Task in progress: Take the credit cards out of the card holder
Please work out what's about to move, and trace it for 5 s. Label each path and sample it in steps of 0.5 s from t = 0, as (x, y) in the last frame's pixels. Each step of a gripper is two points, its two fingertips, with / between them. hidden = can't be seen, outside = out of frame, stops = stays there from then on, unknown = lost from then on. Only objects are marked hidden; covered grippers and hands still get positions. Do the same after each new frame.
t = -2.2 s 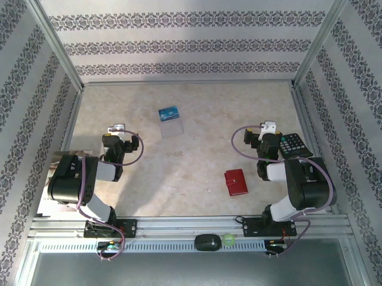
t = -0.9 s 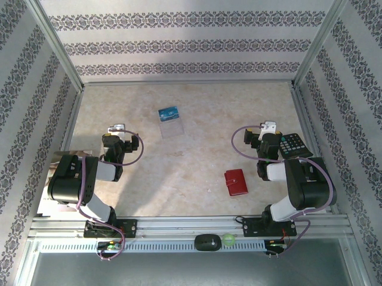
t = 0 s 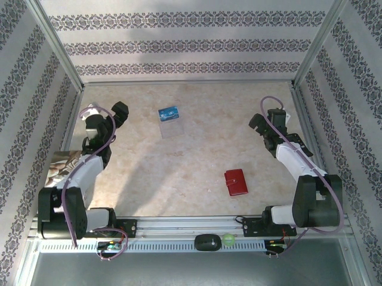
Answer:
red card holder: (236, 182) (236, 182) (236, 182) (236, 182) (236, 182) (236, 182) (236, 182) (236, 182) (236, 182) (230, 183) (215, 184)
clear plastic card stand: (171, 124) (171, 124) (171, 124) (171, 124) (174, 126) (177, 129) (182, 134) (185, 139) stops
blue credit card: (168, 114) (168, 114) (168, 114) (169, 114) (172, 116) (176, 119) (181, 124) (184, 128) stops
robot's left gripper: (110, 116)/(122, 104) (135, 116)/(146, 108) (142, 113)/(152, 108) (149, 108)/(156, 104) (159, 107)/(162, 106) (172, 112)/(175, 111) (177, 120)/(182, 118) (159, 120)/(170, 116) (149, 142)/(165, 135) (150, 146)/(165, 140) (152, 148)/(166, 142)
robot's right gripper: (257, 120)/(274, 131) (234, 126)/(250, 134) (229, 130)/(244, 138) (229, 129)/(244, 137) (230, 129)/(245, 136) (230, 129)/(245, 136) (227, 134)/(242, 141) (225, 145)/(241, 151) (225, 172)/(244, 177) (224, 179)/(246, 179) (193, 183)/(212, 182)

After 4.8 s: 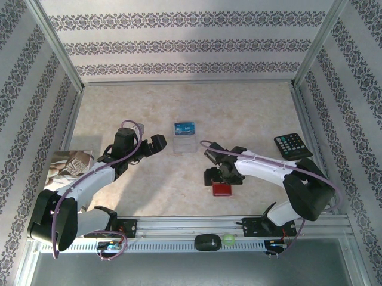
red card holder: (221, 184) (206, 185) (207, 185) (200, 185) (194, 186) (195, 182) (197, 178) (198, 176) (198, 175) (198, 175) (193, 173)
robot's left gripper: (151, 147)/(165, 141) (154, 151)/(167, 145) (152, 151)/(166, 145) (150, 151)/(164, 146) (143, 150)/(159, 144) (136, 147)/(153, 141) (140, 149)/(156, 144) (152, 154)/(169, 151) (148, 149)/(166, 147) (147, 148)/(165, 147) (151, 150)/(168, 149)
robot's right gripper: (210, 183)/(231, 182) (196, 181)/(215, 178) (198, 188)/(218, 185) (191, 191)/(204, 181) (187, 188)/(192, 185) (185, 209)/(188, 208) (207, 187)/(210, 186) (212, 165)/(221, 165) (207, 175)/(216, 180) (205, 170)/(213, 176) (203, 169)/(203, 169)

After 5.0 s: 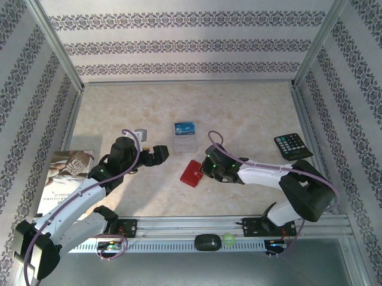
red card holder: (193, 173) (191, 162) (188, 150) (184, 144) (185, 145) stops
robot's left gripper: (151, 150)/(168, 149) (170, 151)/(180, 153) (178, 145)/(182, 148) (179, 146)/(179, 146) (180, 147)/(181, 147) (179, 146)/(180, 146) (180, 147)/(181, 147) stops
robot's right gripper: (203, 169)/(203, 169) (198, 154)/(198, 154) (195, 141)/(195, 140) (196, 131)/(202, 132) (186, 142)/(197, 143) (184, 144)/(194, 145) (189, 144)/(189, 144) (207, 148)/(207, 148) (206, 143)/(218, 143) (200, 146)/(207, 146) (199, 151)/(205, 151)

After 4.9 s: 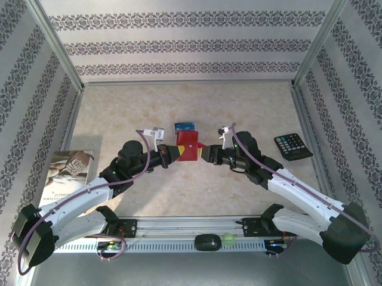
red card holder: (187, 145) (188, 147) (193, 166) (196, 173) (199, 177) (201, 175) (201, 175) (201, 175) (200, 175) (197, 176) (190, 177)
robot's left gripper: (182, 147)/(183, 147) (183, 149)/(184, 149) (187, 167)/(190, 167) (183, 181)/(190, 179) (174, 168)/(185, 168) (172, 169)/(184, 169) (163, 163)/(177, 163) (156, 163)/(171, 163) (155, 165)/(170, 165) (157, 167)/(171, 167) (173, 172)/(176, 172)
robot's right gripper: (200, 150)/(205, 150) (202, 150)/(202, 150) (206, 169)/(206, 169) (206, 174)/(206, 174) (214, 170)/(214, 170) (225, 179)/(234, 181) (207, 167)/(220, 167) (189, 174)/(205, 171) (188, 176)/(202, 173) (192, 175)/(198, 173) (189, 173)/(189, 173)

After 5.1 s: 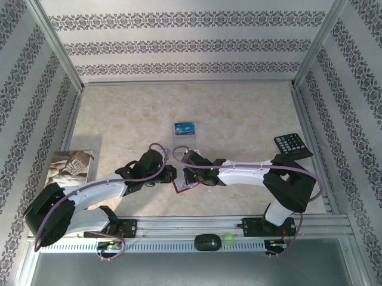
robot's right gripper: (189, 173)/(189, 173) (187, 173)/(187, 173) (199, 174)/(207, 175) (184, 166)/(189, 165) (201, 181)/(203, 182) (194, 168)/(197, 168) (187, 175)/(189, 175) (187, 174)/(190, 175) (186, 175)/(188, 176) (194, 177)/(194, 177) (192, 174)/(195, 175)

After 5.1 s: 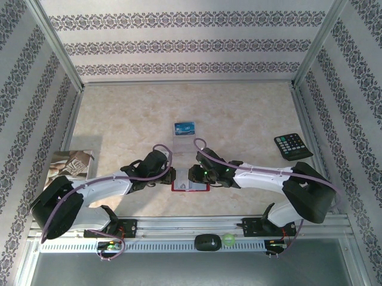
robot's left gripper: (173, 174)/(175, 174) (170, 182)/(173, 182) (173, 181)/(176, 182) (176, 181)/(178, 181) (177, 181)/(178, 181) (178, 181)/(178, 181) (179, 184)/(180, 184) (178, 181)/(180, 182) (180, 178)/(182, 179) (182, 177)/(183, 177) (179, 179)/(180, 179)
robot's right gripper: (190, 176)/(193, 176) (190, 181)/(193, 182) (190, 180)/(193, 181) (191, 182)/(194, 183) (189, 182)/(191, 183) (190, 182)/(190, 182) (199, 182)/(199, 182) (200, 182)/(200, 182) (193, 179)/(193, 179) (198, 178)/(199, 178) (194, 175)/(196, 176)

